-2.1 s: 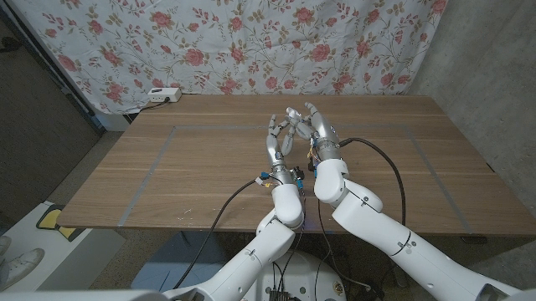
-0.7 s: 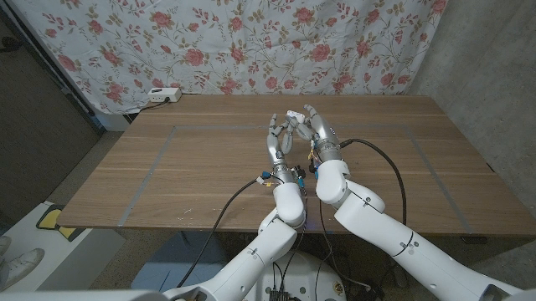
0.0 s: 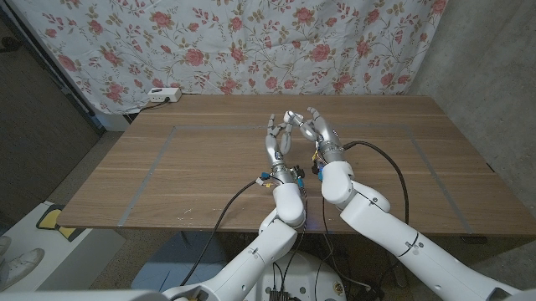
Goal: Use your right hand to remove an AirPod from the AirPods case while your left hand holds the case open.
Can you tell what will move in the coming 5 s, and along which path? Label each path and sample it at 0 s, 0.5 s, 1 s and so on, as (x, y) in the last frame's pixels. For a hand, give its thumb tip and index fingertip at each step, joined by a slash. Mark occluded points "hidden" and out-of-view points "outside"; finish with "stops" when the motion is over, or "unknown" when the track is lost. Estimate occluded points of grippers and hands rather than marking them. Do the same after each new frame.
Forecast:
white AirPods case: (293, 118) (287, 116) (282, 113) (277, 110) (273, 110) (269, 110) (268, 111) (267, 111) (267, 112) stops
white AirPod earbud: hidden hidden (286, 111) (281, 108) (277, 108) (274, 108) (272, 109) (271, 110) (272, 110) stops
left robot hand: (290, 120)/(286, 123) (285, 117)/(282, 121) (279, 114)/(277, 118) (274, 111)/(272, 116) (269, 111)/(268, 115) (265, 111)/(265, 115) (264, 112)/(264, 116) (263, 113)/(263, 116) (263, 114)/(264, 117) stops
right robot hand: (290, 113)/(305, 121) (301, 111)/(316, 121) (312, 108)/(325, 117) (317, 102)/(330, 109) (318, 98)/(332, 103) (319, 96)/(331, 98) (317, 100)/(326, 97) (314, 103)/(322, 97) (311, 103)/(317, 96) (309, 104)/(314, 96) (307, 104)/(311, 98)

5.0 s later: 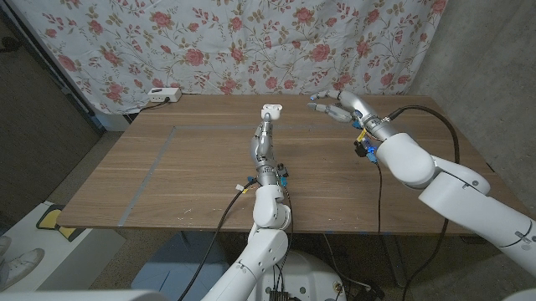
right robot hand: (307, 104)/(311, 98) (304, 100)/(307, 91) (296, 95)/(302, 87) (288, 94)/(296, 86) (282, 91)/(290, 85) (279, 90)/(286, 84) (275, 90)/(282, 85) (272, 95)/(278, 88) (271, 98)/(276, 89) (271, 101)/(277, 90) (273, 103)/(279, 93)

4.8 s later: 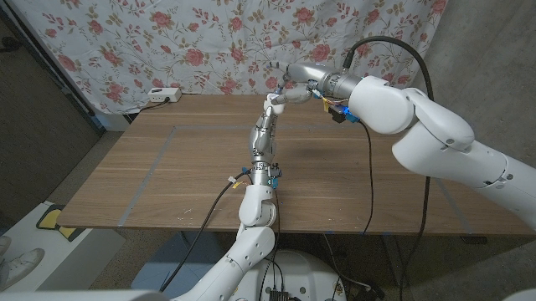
right robot hand: (272, 102)/(278, 91) (274, 105)/(280, 94) (275, 107)/(281, 97) (274, 107)/(280, 97) (273, 107)/(279, 98) (273, 107)/(280, 98) (274, 107)/(282, 98) (275, 107)/(283, 98) (278, 108)/(283, 99) (280, 109)/(284, 100) (283, 108)/(286, 100)

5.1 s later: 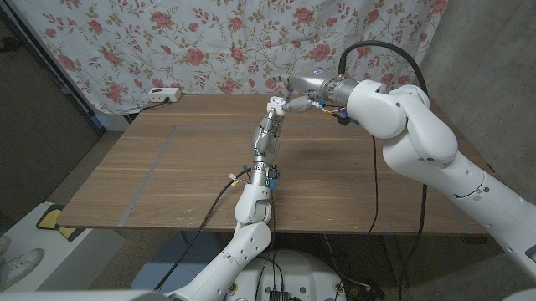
white AirPods case: (277, 107) (280, 106) (282, 107) (285, 108) (286, 108) (287, 109) (288, 110) stops
white AirPod earbud: (281, 105) (285, 104) (287, 105) (290, 105) (291, 106) (292, 106) (293, 106) stops
left robot hand: (272, 110)/(277, 113) (275, 109)/(280, 112) (277, 110)/(282, 113) (279, 110)/(285, 113) (280, 111)/(286, 114) (281, 111)/(287, 115) (282, 112)/(288, 116) stops
right robot hand: (283, 108)/(286, 100) (286, 106)/(290, 99) (288, 106)/(291, 100) (289, 107)/(293, 100) (290, 107)/(293, 100) (290, 107)/(294, 100) (291, 107)/(294, 100) (291, 107)/(296, 100) (292, 106)/(296, 100) stops

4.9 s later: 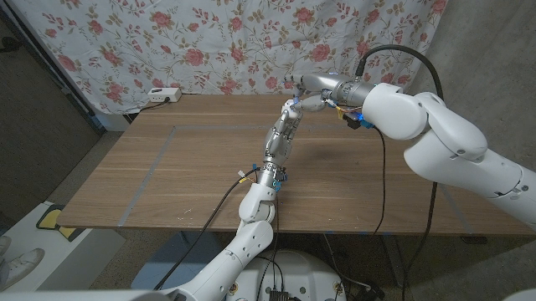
white AirPod earbud: (296, 105) (297, 105) (298, 104) (300, 103) (301, 99) (310, 88) (319, 94) (327, 103) (336, 112) (332, 123) (330, 133)
right robot hand: (296, 106)/(296, 101) (296, 106)/(297, 101) (299, 105)/(298, 100) (300, 103)/(299, 98) (302, 99)/(300, 94) (310, 88)/(309, 83) (319, 93)/(319, 88) (327, 102)/(328, 97) (336, 110)/(338, 106) (332, 122)/(334, 118) (329, 132)/(332, 128)

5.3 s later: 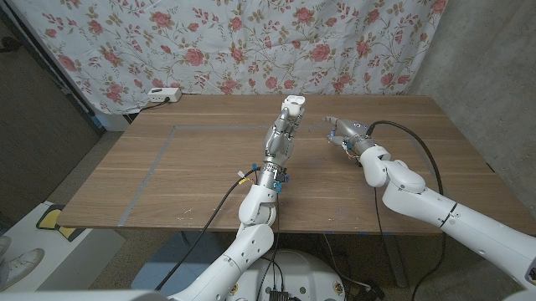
white AirPods case: (293, 105) (292, 106) (291, 106) (291, 106) (291, 106) (291, 106) (290, 106) (287, 107) (283, 106) stops
white AirPod earbud: (329, 139) (329, 145) (328, 149) stops
left robot hand: (286, 109)/(293, 111) (285, 109)/(292, 112) (284, 110)/(291, 112) (284, 110)/(291, 112) (284, 110)/(291, 112) (284, 110)/(291, 112) (284, 111)/(290, 112) (281, 111)/(287, 113) (276, 110)/(283, 112) stops
right robot hand: (328, 138)/(331, 134) (328, 144)/(330, 140) (328, 148)/(330, 144) (328, 149)/(331, 143) (328, 150)/(331, 143) (330, 145)/(334, 139) (335, 135)/(337, 131) (339, 120)/(337, 117) (341, 109)/(338, 105) (341, 102)/(339, 98) (337, 99)/(333, 93)

